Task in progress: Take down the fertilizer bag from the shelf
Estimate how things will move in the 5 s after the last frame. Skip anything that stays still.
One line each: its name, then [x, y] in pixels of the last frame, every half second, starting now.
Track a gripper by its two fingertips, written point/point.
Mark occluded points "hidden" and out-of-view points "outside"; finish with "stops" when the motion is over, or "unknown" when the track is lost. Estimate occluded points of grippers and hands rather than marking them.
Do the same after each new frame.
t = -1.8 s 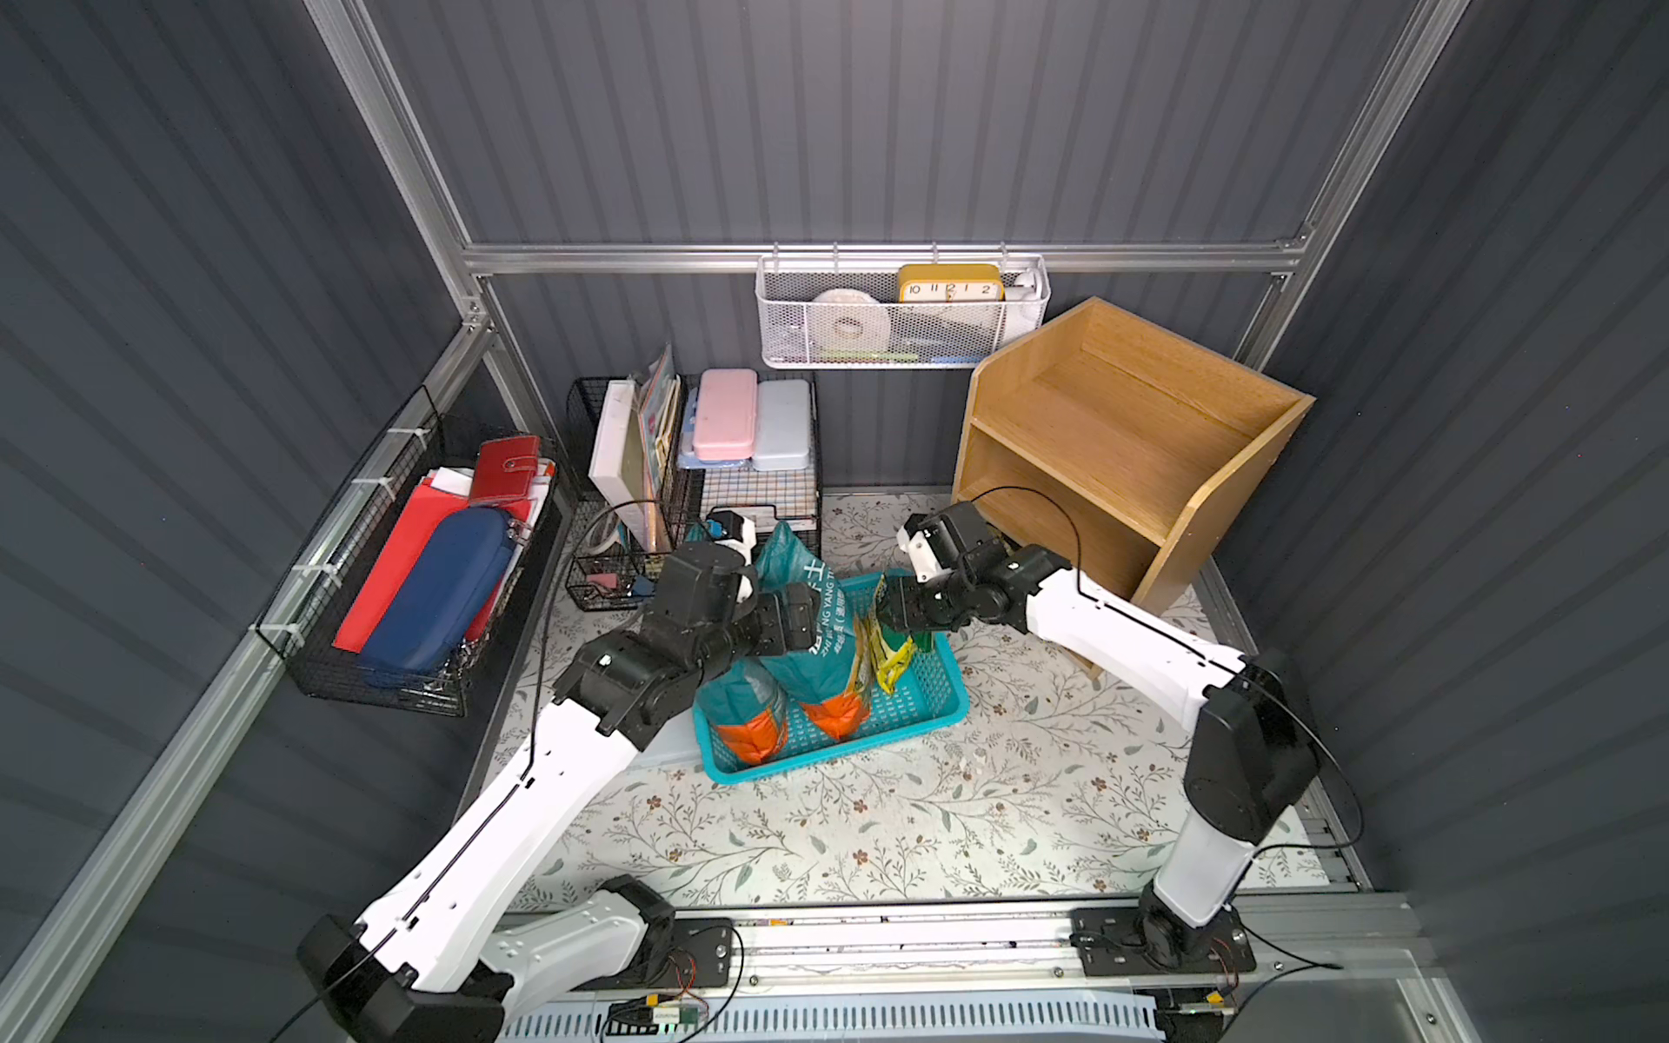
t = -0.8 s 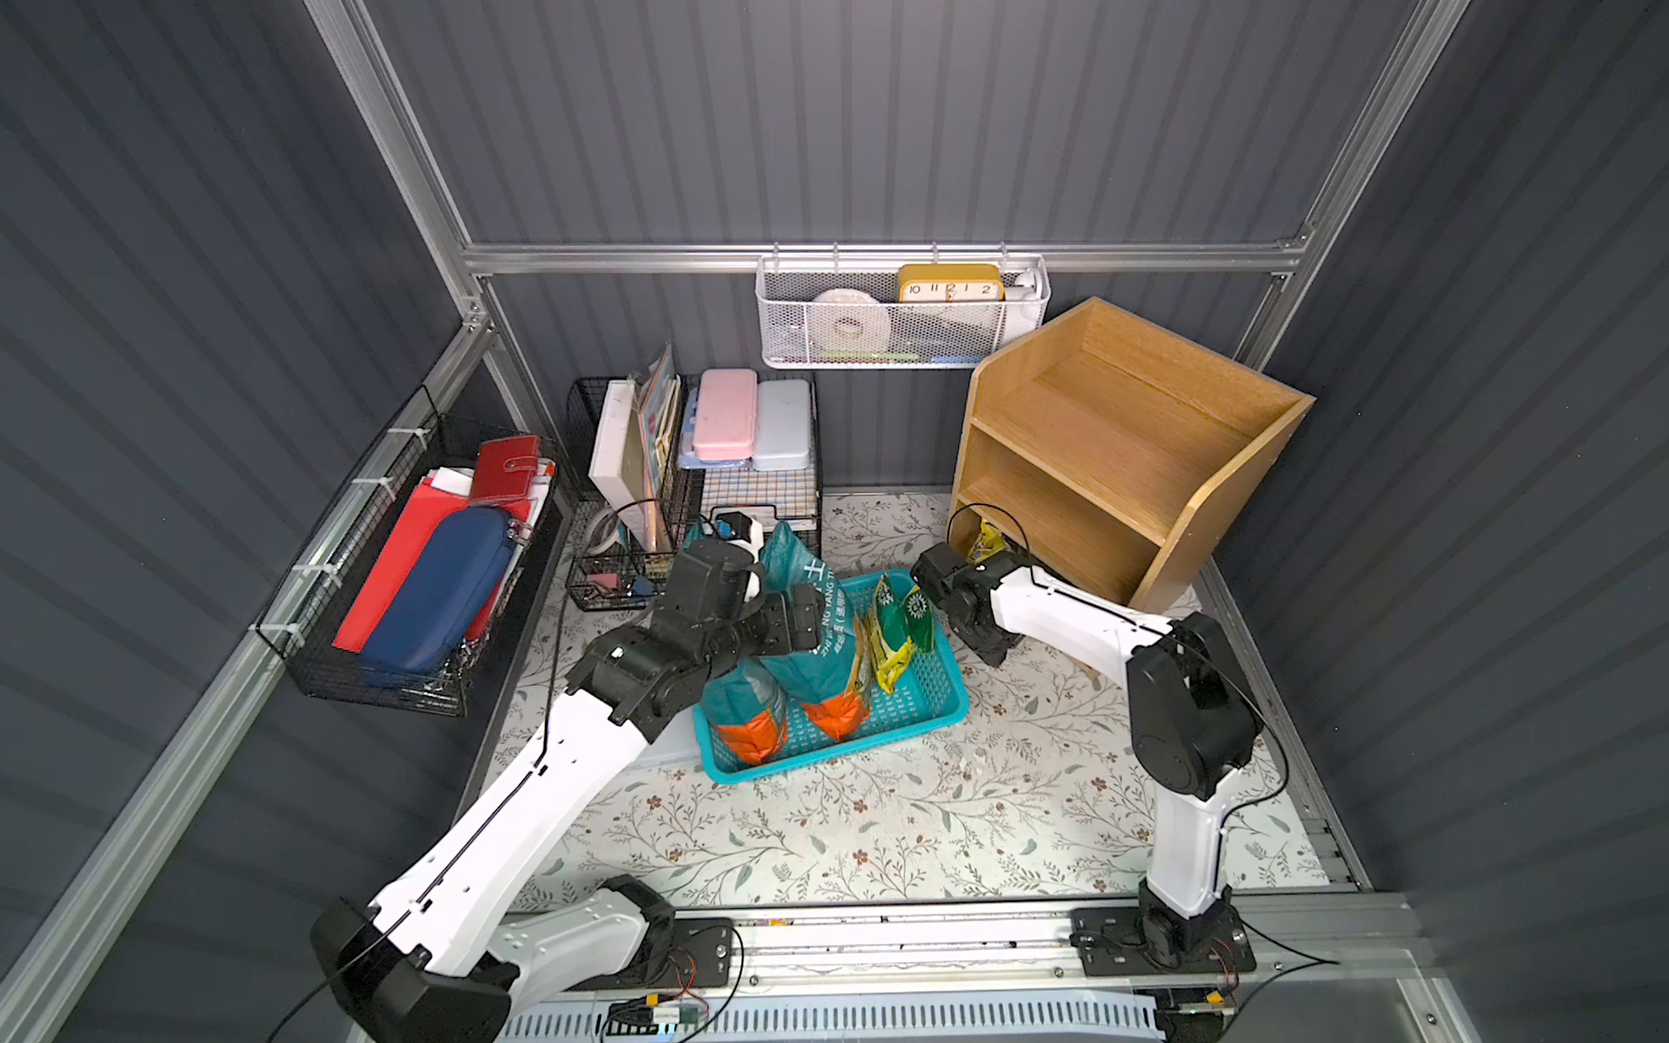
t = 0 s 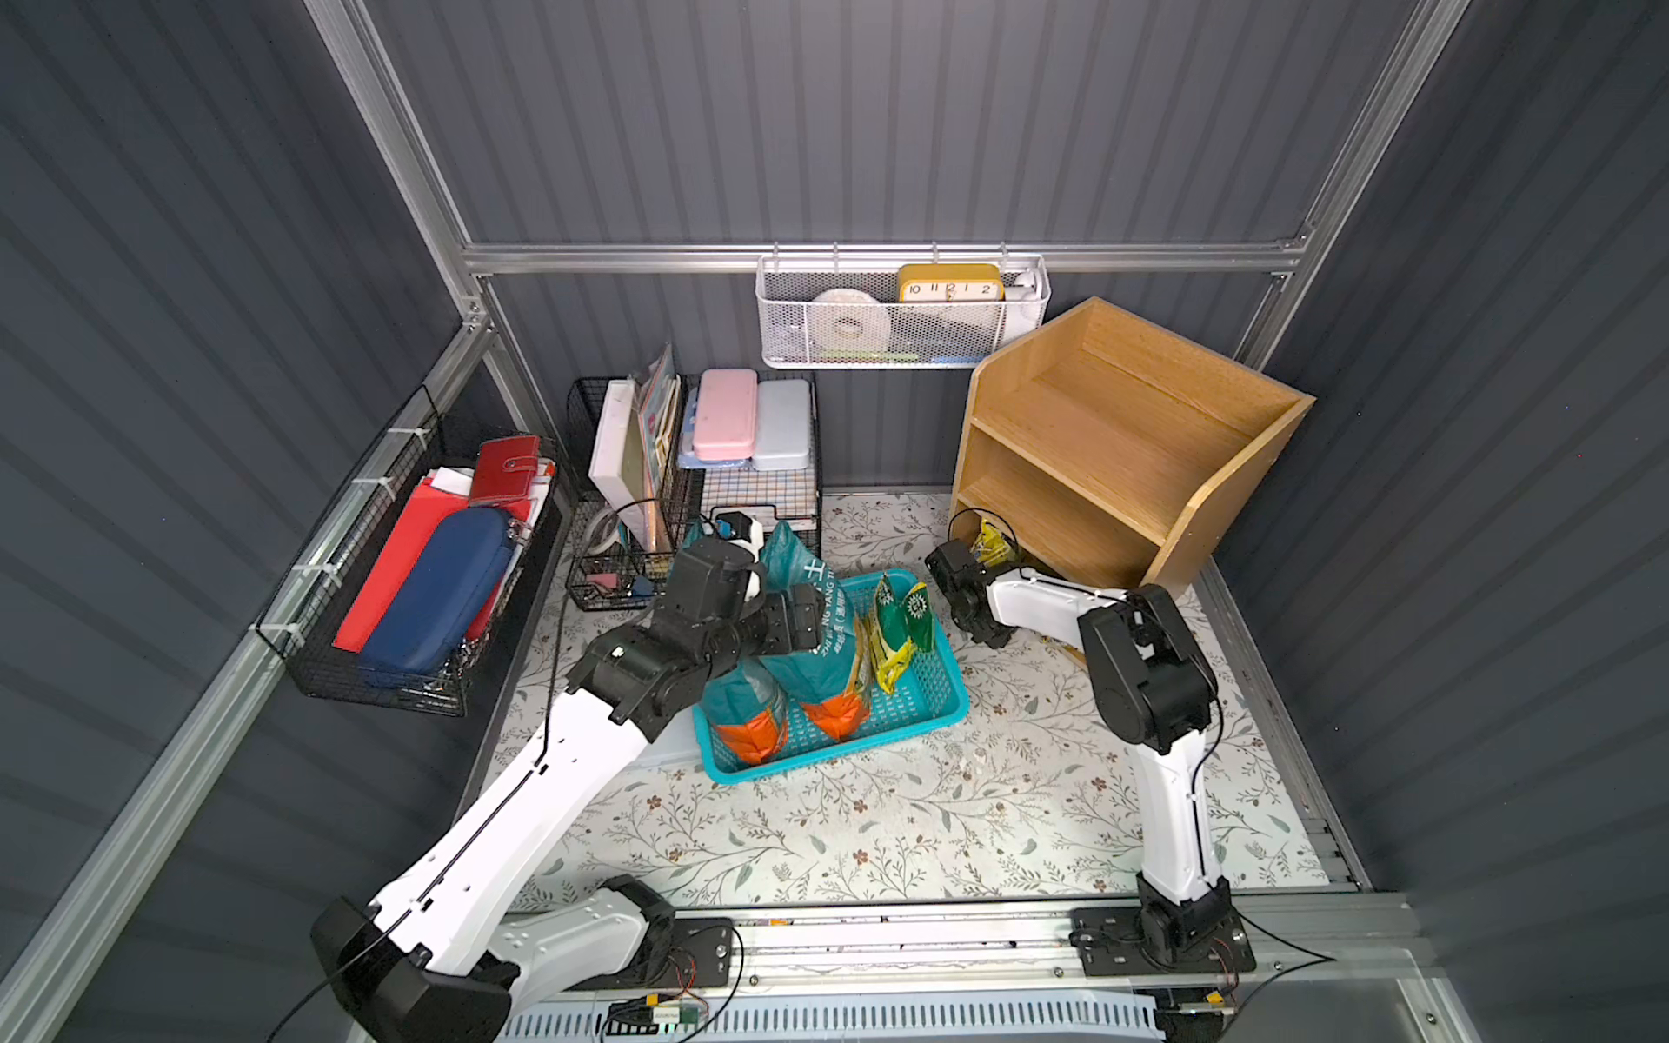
green and yellow fertilizer bag: [991, 542] [990, 550] [985, 561] [935, 562] [896, 578] [902, 637] [910, 647] [914, 633] stops
robot's right gripper: [1010, 622]/[1028, 598] [1019, 600]/[1021, 599] [1004, 587]/[1006, 587] [988, 538]/[990, 537] [892, 555]/[894, 555] [866, 634]/[868, 633] [860, 638]/[881, 633] [944, 593]/[976, 578] [965, 616]/[989, 597] [967, 584]/[990, 563] [978, 573]/[983, 569]

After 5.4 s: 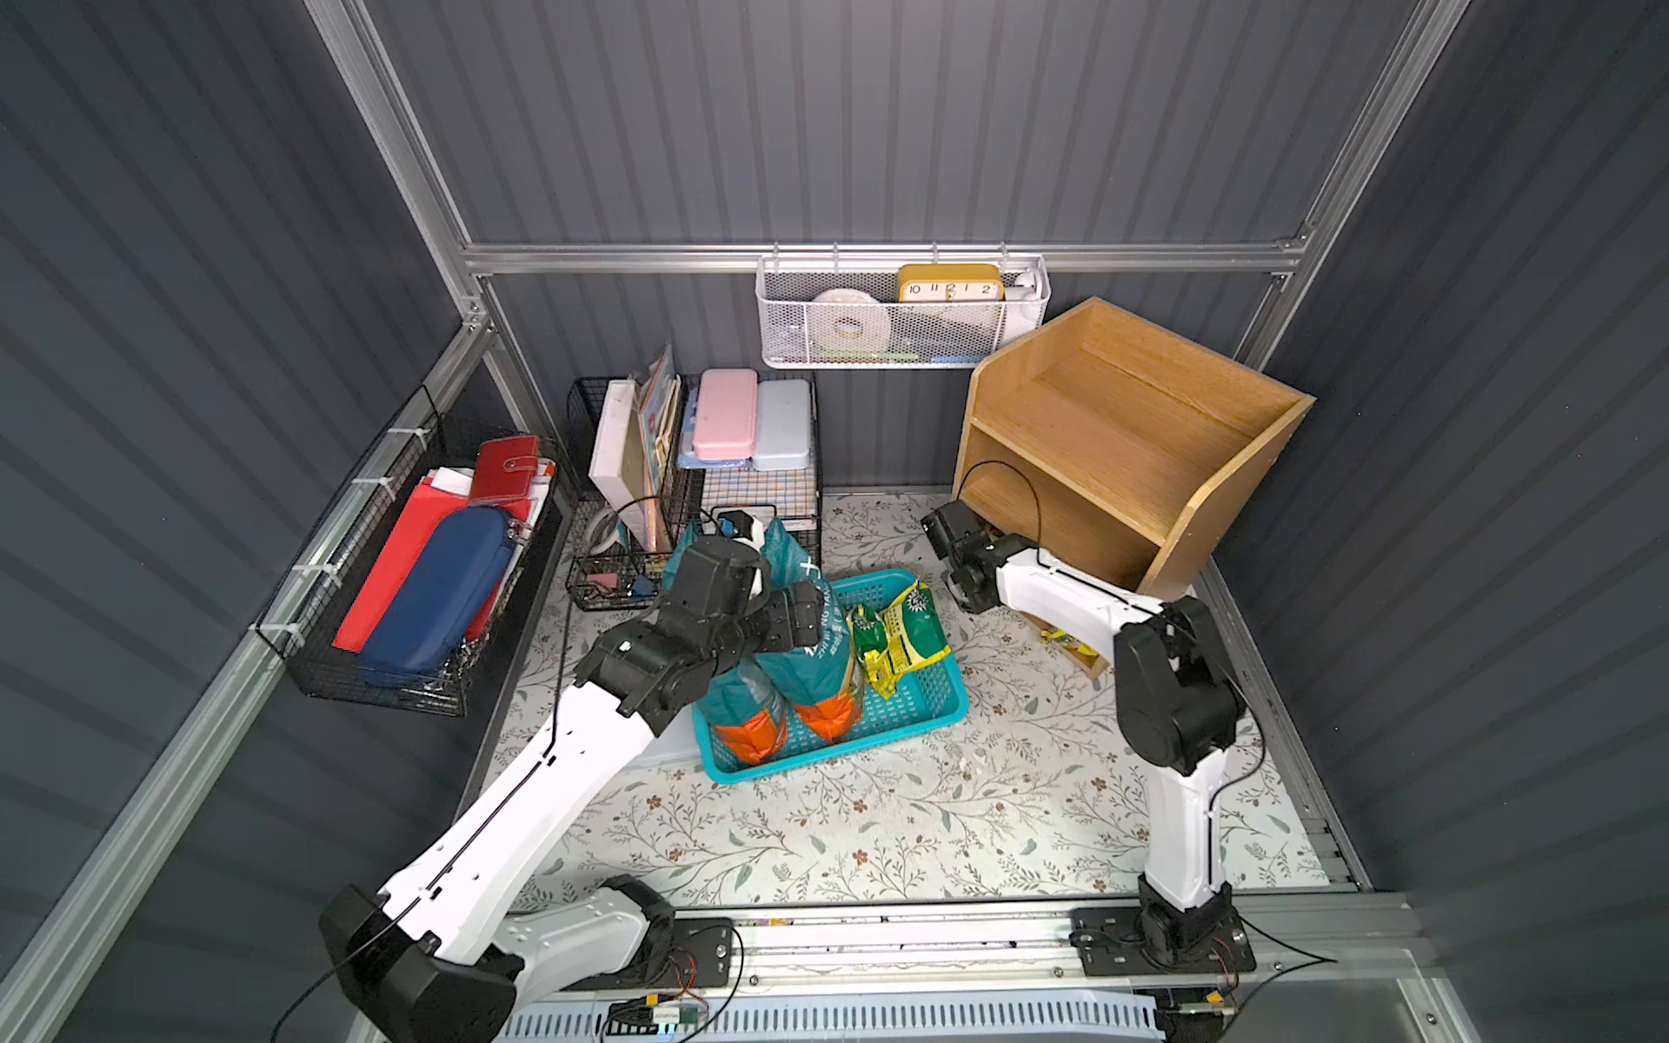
yellow fertilizer bag: hidden hidden [934, 635] [914, 688] stops
yellow fertilizer bag: [1072, 631] [1072, 631] [1072, 631] hidden hidden [1072, 631] hidden hidden hidden hidden [978, 580]
robot's right gripper: [986, 575]/[991, 572] [998, 577]/[1005, 575] [940, 640]/[945, 640] [913, 682]/[918, 683] [911, 697]/[919, 697] [960, 594]/[987, 589] [1029, 650]/[1052, 625] [1066, 660]/[1084, 627] [1092, 646]/[1098, 638] [1060, 634]/[1063, 632] [1009, 594]/[1013, 593]

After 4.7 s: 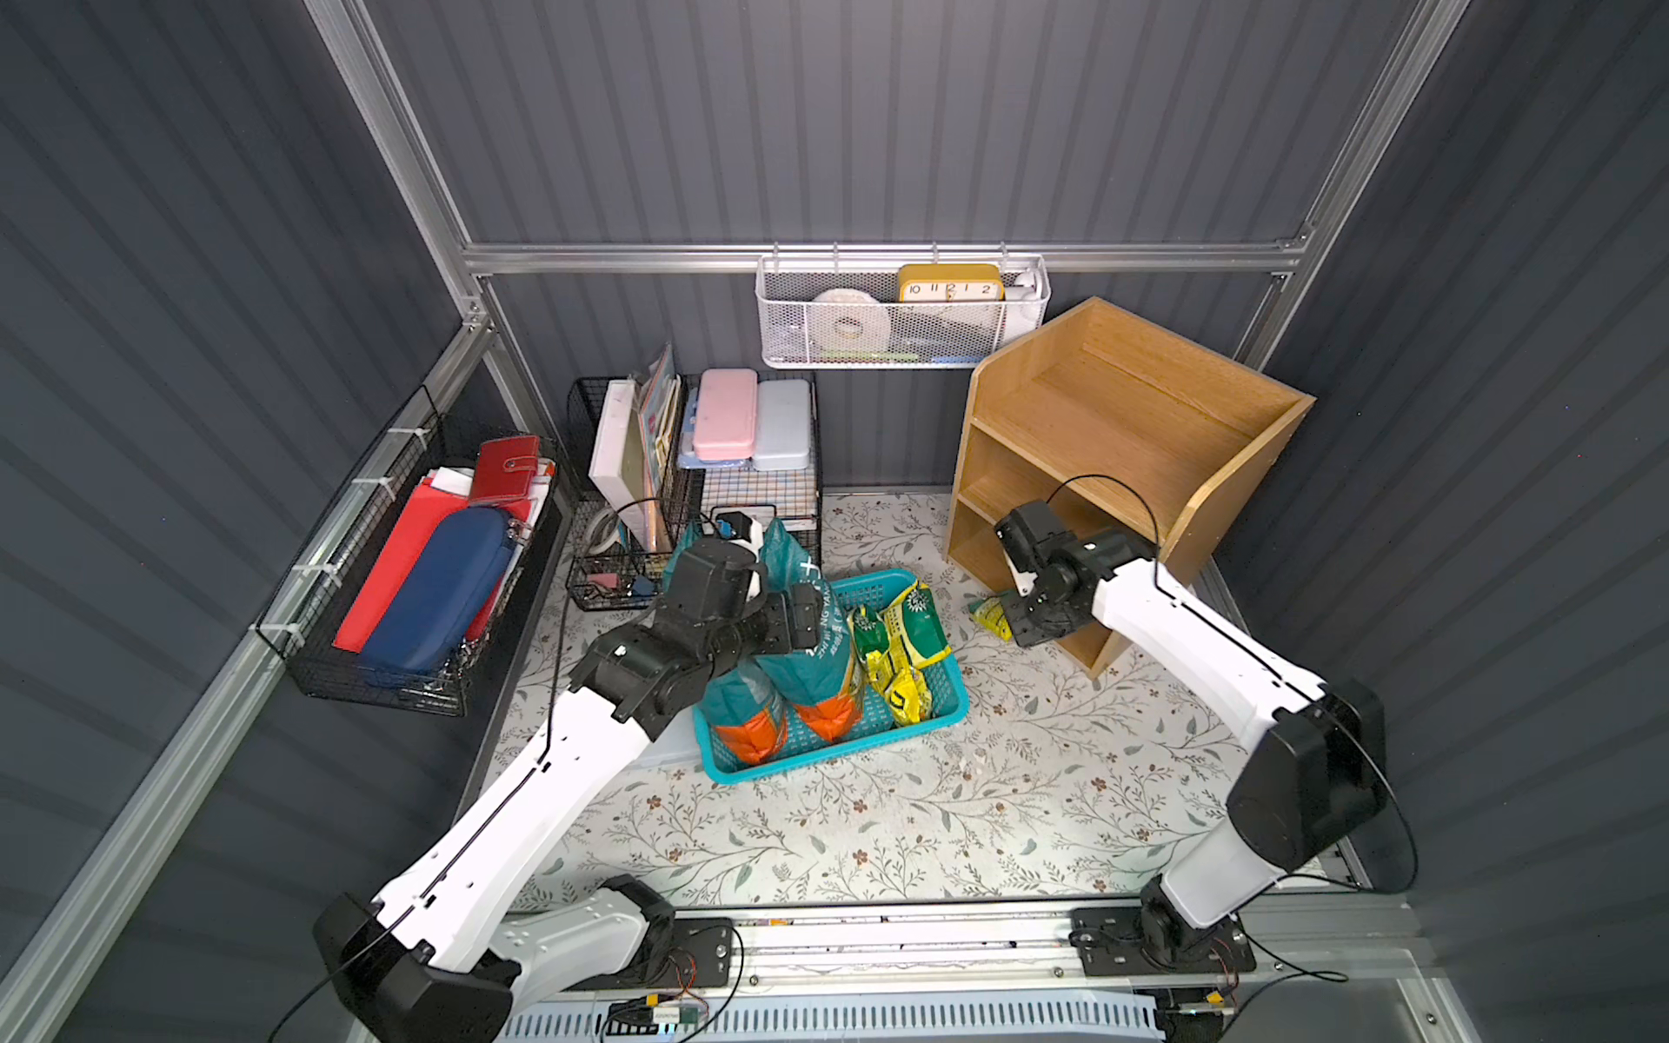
yellow fertilizer bag: [999, 618] [965, 555] [897, 649] [874, 678] stops
robot's left gripper: [749, 604]/[820, 600] [749, 604]/[821, 600] [749, 604]/[821, 600] [745, 608]/[817, 604] [743, 608]/[814, 604] [703, 582]/[782, 578] [599, 605]/[688, 594] [566, 639]/[643, 613] [550, 641]/[624, 609] [548, 656]/[624, 631] [631, 694]/[691, 680]
robot's right gripper: [1037, 625]/[1041, 624] [979, 580]/[983, 580] [896, 650]/[899, 650] [865, 676]/[867, 676] [864, 705]/[867, 703] [880, 666]/[906, 653] [1049, 609]/[1083, 606] [1086, 619]/[1119, 622] [1076, 618]/[1109, 619] [1065, 615]/[1126, 617] [1065, 615]/[1126, 617]

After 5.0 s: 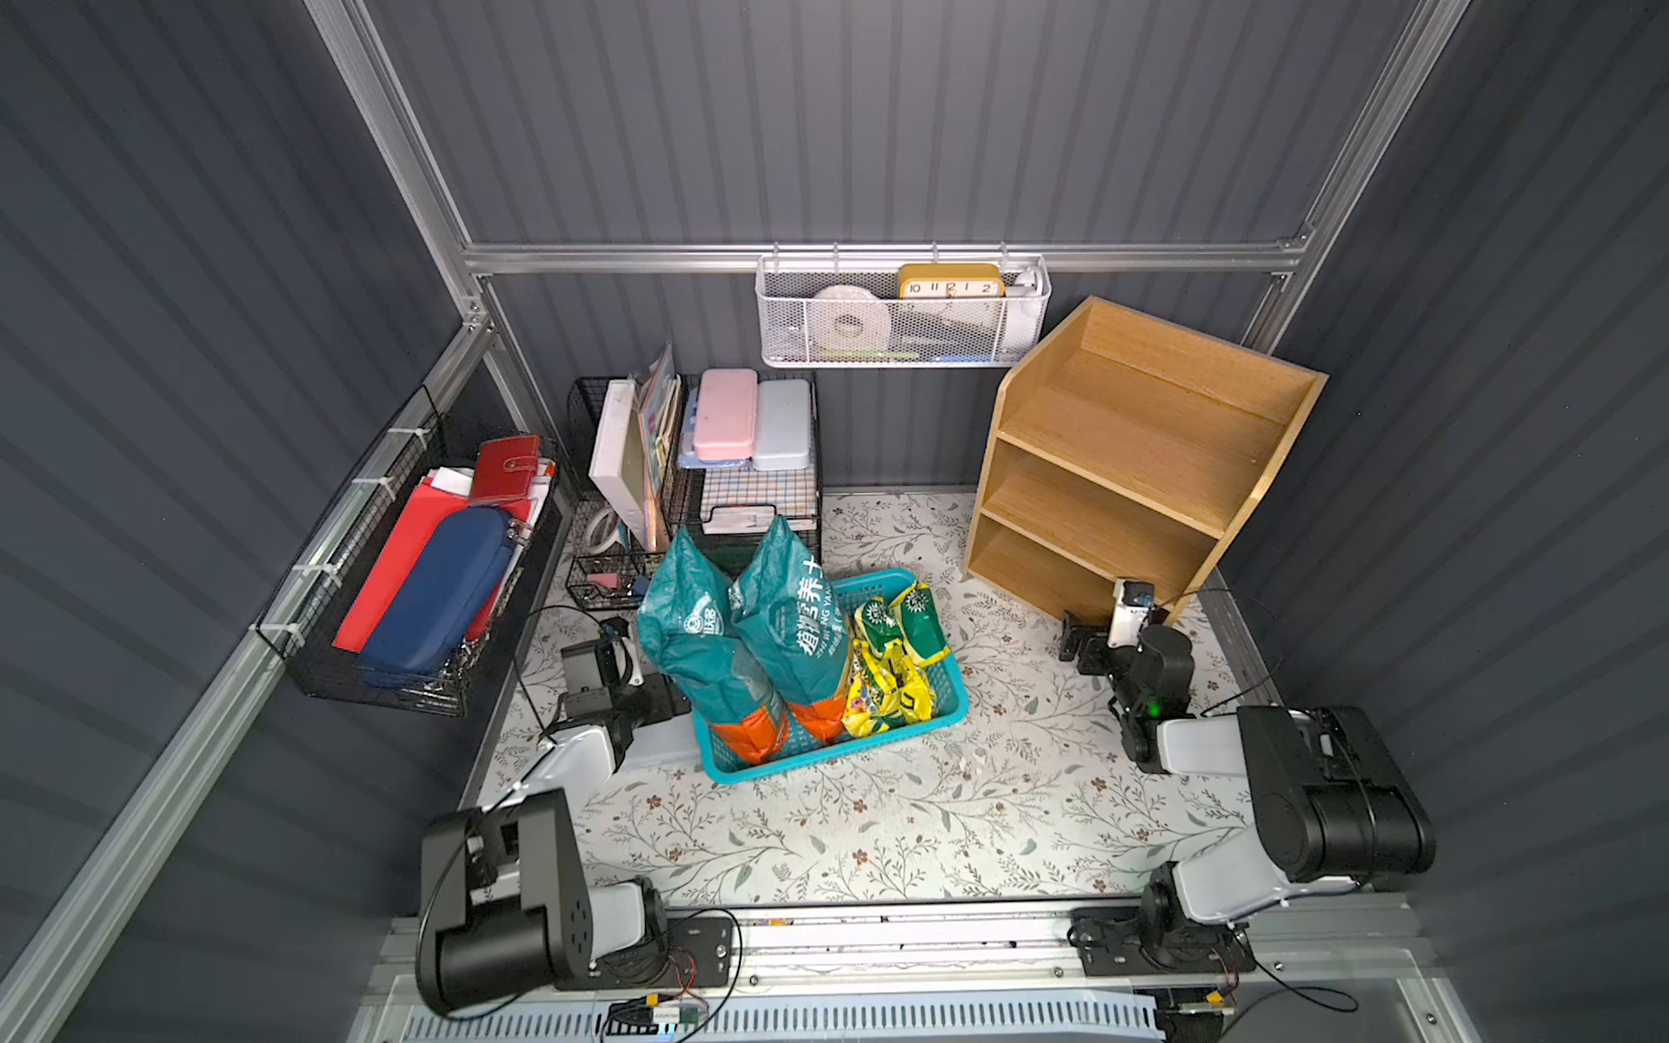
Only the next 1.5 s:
robot's left gripper: [631, 694]/[691, 680] [639, 669]/[696, 657] [655, 664]/[714, 659] [653, 660]/[713, 655]

